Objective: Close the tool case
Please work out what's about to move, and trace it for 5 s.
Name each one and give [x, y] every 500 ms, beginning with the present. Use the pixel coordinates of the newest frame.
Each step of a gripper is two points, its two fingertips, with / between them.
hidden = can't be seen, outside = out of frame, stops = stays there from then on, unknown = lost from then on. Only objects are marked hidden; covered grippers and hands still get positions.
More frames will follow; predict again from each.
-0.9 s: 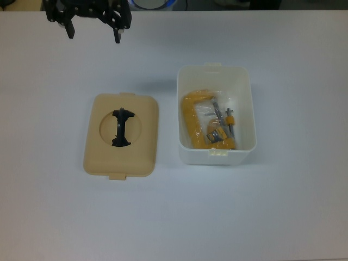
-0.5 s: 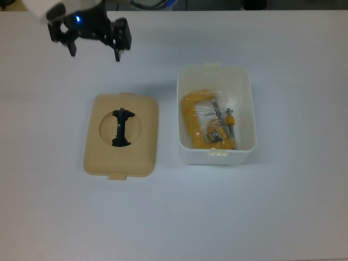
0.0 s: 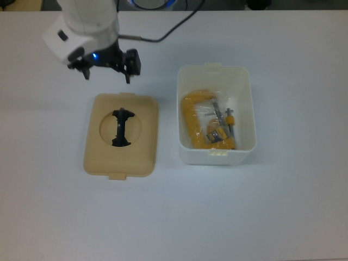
tan case lid with black handle: [121, 135] [121, 135] [121, 135] [123, 135] [104, 116] [88, 95] [113, 90] [167, 91] [181, 94] [191, 100] [206, 108]
gripper: [90, 78]/[127, 82] [102, 106]/[136, 110] [110, 122]/[142, 126] [119, 126]/[131, 128] [107, 118]/[111, 119] [79, 80]/[84, 80] [105, 74]/[110, 75] [164, 76]/[168, 76] [183, 75]/[188, 75] [191, 85]/[196, 85] [209, 95]/[213, 95]

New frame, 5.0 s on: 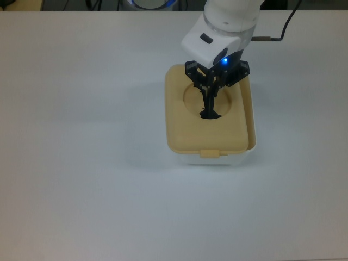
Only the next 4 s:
tan case lid with black handle: [206, 108] [207, 108] [207, 104] [207, 101] [209, 101] [214, 102] stops
gripper: [209, 95]/[213, 95] [210, 94]/[214, 94] [209, 91]/[213, 91] [209, 86]/[214, 86] [212, 86]/[216, 86] [216, 87]/[225, 87] [206, 85]/[237, 85] [188, 69]/[228, 71] [136, 40]/[179, 41]

